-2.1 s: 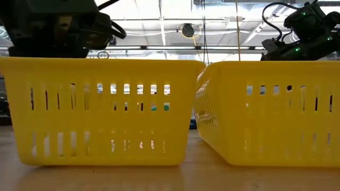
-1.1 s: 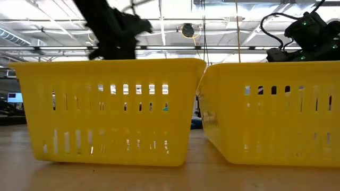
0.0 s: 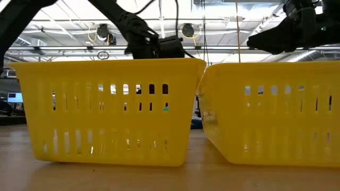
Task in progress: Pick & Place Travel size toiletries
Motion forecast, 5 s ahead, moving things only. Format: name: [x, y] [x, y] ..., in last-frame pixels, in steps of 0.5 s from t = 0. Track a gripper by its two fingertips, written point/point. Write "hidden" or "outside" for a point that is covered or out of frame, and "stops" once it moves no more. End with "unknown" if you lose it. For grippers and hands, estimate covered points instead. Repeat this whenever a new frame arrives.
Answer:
bagged red and white toothbrush: hidden hidden hidden hidden [125, 48] [101, 50] [102, 53] [103, 58] [104, 75] [101, 80] [101, 80]
robot's left gripper: [157, 122]/[165, 122] [156, 133]/[161, 133] [160, 88]/[161, 88] [148, 13]/[149, 12] [144, 56]/[144, 55] [134, 67]/[156, 43] [184, 13]/outside [202, 76]/[227, 51] [160, 93]/[179, 81] [180, 50]/[200, 26] [132, 64]/[150, 44]

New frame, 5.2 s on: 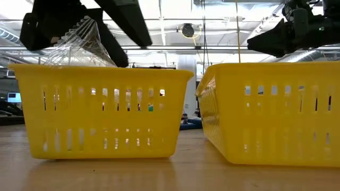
yellow slotted basket: [101, 111] [88, 111] [88, 111] [88, 111] [136, 111] stops
yellow slotted basket: [278, 113] [278, 113] [278, 113] [278, 113] [292, 114] stops
bagged red and white toothbrush: [101, 80] [98, 102] [98, 102] [98, 102] [146, 102] stops
dark blue razor: [193, 124] [193, 124] [193, 124] [193, 124] [214, 126] stops
robot's left gripper: [130, 68]/[147, 50] [113, 102]/[130, 88] [86, 40]/[98, 28] [35, 108]/[51, 107] [102, 120]/[116, 116] [100, 86]/[112, 84] [184, 89]/[191, 85] [190, 51]/[196, 47] [124, 15]/[124, 5] [116, 32]/[117, 24] [113, 45]/[114, 38]
robot's right gripper: [248, 46]/[247, 50] [248, 46]/[247, 50] [248, 46]/[247, 50] [248, 46]/[247, 50] [248, 46]/[247, 50] [248, 46]/[247, 50] [248, 46]/[247, 50] [249, 63]/[248, 66] [230, 73]/[230, 74] [210, 108]/[210, 107] [217, 134]/[214, 131]

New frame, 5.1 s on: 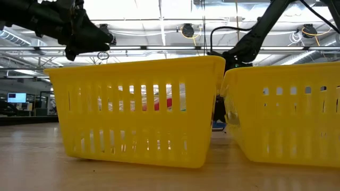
yellow slotted basket: [136, 111] [136, 111] [136, 111] [136, 111] [136, 111] [136, 111] [136, 111] [136, 111] [110, 109] stops
bagged red and white toothbrush: [146, 102] [146, 102] [146, 102] [146, 102] [146, 102] [146, 102] [146, 102] [146, 102] [136, 102] stops
bagged blue and white toothbrush: hidden hidden [190, 28] [193, 22] [195, 21] [187, 14] [173, 3] [126, 48] [127, 56] [131, 66] [134, 77]
robot's left gripper: [112, 47]/[114, 40] [112, 47]/[114, 40] [117, 46]/[118, 40] [160, 20]/[159, 13] [197, 12]/[201, 5] [199, 5]/[199, 4] outside [145, 27]/[145, 25] [147, 41]/[145, 32] [152, 53]/[145, 22] [123, 84]/[121, 56]
robot's right gripper: [222, 138]/[220, 136] [221, 123]/[221, 123] [199, 55]/[199, 55] [194, 36]/[194, 37] [194, 30]/[194, 31] [195, 30]/[194, 32] [198, 28]/[192, 36] [195, 27]/[189, 35] [196, 31]/[190, 38] [196, 33]/[190, 40] [195, 36]/[189, 43]

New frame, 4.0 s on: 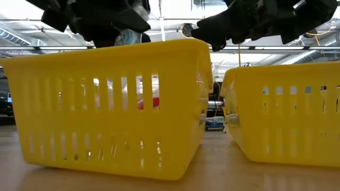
bagged blue and white toothbrush: [127, 56] [131, 66] [134, 77] [135, 91] [132, 122] [130, 141] stops
bagged blue and white toothbrush: [216, 120] [216, 120] [216, 120] [216, 120] [216, 120] [216, 120] [216, 120] [216, 120] [214, 107] [210, 73] [206, 40]
robot's left gripper: [147, 41]/[145, 32] [152, 53]/[145, 22] [123, 84]/[121, 56] [134, 58]/[133, 26] [147, 36]/[142, 2] outside [168, 19]/[170, 11] [163, 45]/[166, 40] [159, 54]/[161, 48] [156, 63]/[158, 58] [155, 64]/[158, 59]
robot's right gripper: [196, 31]/[190, 38] [196, 33]/[190, 40] [195, 36]/[189, 43] [195, 36]/[189, 43] [195, 36]/[189, 43] [195, 79]/[195, 79] [208, 103]/[208, 102] [199, 118]/[199, 116] [211, 130]/[210, 129] [205, 126]/[205, 126] [188, 64]/[188, 64]

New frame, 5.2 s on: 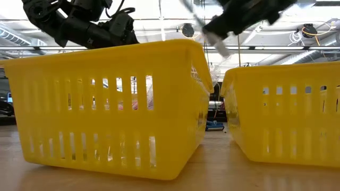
bagged blue and white toothbrush: [205, 27] [216, 23] [227, 20] [236, 17] [236, 17] [236, 19] [235, 13] [168, 13] [116, 36] [137, 61] [138, 79]
robot's left gripper: [155, 65]/[157, 59] [178, 29]/[179, 20] outside outside outside outside outside outside [162, 5]/[162, 0] [164, 31]/[163, 10] [173, 43]/[173, 16]
robot's right gripper: [201, 38]/[201, 38] [226, 12]/[225, 13] [228, 12]/[227, 13] [227, 12]/[226, 14] [227, 12]/[226, 13] [227, 15]/[226, 16] [228, 15]/[226, 17] [231, 9]/[223, 18] [232, 8]/[223, 18] [232, 11]/[223, 21] [232, 12]/[223, 22]

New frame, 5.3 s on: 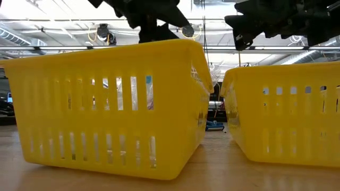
dark blue razor: [211, 126] [211, 126] [211, 126] [211, 126] [211, 126] [231, 61] [249, 43] [262, 92] [275, 142] [280, 144] [282, 145]
robot's left gripper: [184, 48]/[185, 27] [183, 2]/outside [175, 16]/[179, 6] [169, 30]/[175, 21] [169, 31]/[174, 22] [170, 35]/[175, 27] [173, 35]/[178, 28] stops
robot's right gripper: [232, 13]/[223, 23] [222, 78]/[221, 80] [207, 114]/[208, 115] [202, 133]/[204, 133] [204, 133]/[204, 133] [202, 85]/[202, 85] [300, 42]/[294, 45] [325, 49]/[306, 58] [281, 48]/[252, 62] [210, 78]/[209, 79] [215, 112]/[211, 111]

